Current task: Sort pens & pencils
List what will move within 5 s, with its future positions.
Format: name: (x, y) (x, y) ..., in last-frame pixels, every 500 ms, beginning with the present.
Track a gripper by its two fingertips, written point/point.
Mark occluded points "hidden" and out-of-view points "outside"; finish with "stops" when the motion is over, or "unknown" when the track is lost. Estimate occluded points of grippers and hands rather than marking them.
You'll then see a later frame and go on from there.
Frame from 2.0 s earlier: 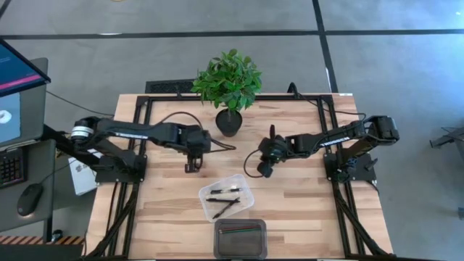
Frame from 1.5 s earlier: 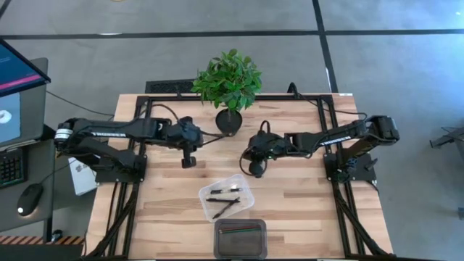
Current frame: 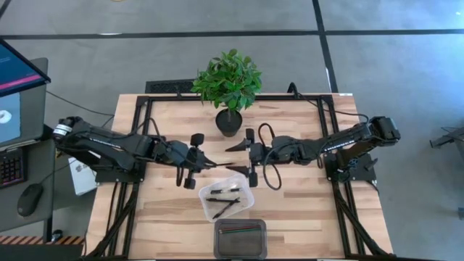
black pencil: (215, 165) (218, 165) (220, 168) (222, 181) (225, 197) (228, 218) (232, 235) (237, 239) (241, 242) stops
robot's left gripper: (216, 165)/(216, 165) (219, 162)/(219, 162) (218, 164)/(218, 164) (216, 166)/(216, 167) (194, 153)/(194, 157) (188, 154)/(188, 157) (178, 153)/(178, 156) (176, 153)/(176, 156) (176, 153)/(176, 156) (176, 152)/(176, 155) (178, 143)/(178, 146)
robot's right gripper: (226, 166)/(226, 150) (227, 170)/(226, 159) (226, 165)/(226, 163) (227, 170)/(227, 168) (240, 201)/(239, 199) (243, 228)/(242, 226) (238, 241)/(238, 240) (240, 239)/(240, 237) (241, 237)/(241, 235) (240, 236)/(240, 232) (241, 206)/(239, 201)

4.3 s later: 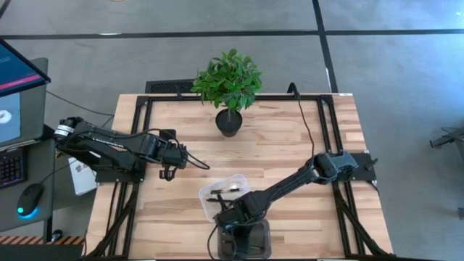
robot's left gripper: (176, 152)/(176, 156) (176, 150)/(177, 153) (172, 136)/(173, 140) (176, 131)/(177, 134) (172, 125)/(174, 128) (179, 134)/(181, 137) (180, 138)/(181, 141) stops
robot's right gripper: (240, 237)/(241, 234) (235, 229)/(234, 225) (244, 192)/(242, 187) (264, 143)/(262, 139) (287, 125)/(287, 121) (291, 132)/(291, 128) (293, 136)/(293, 132) stops

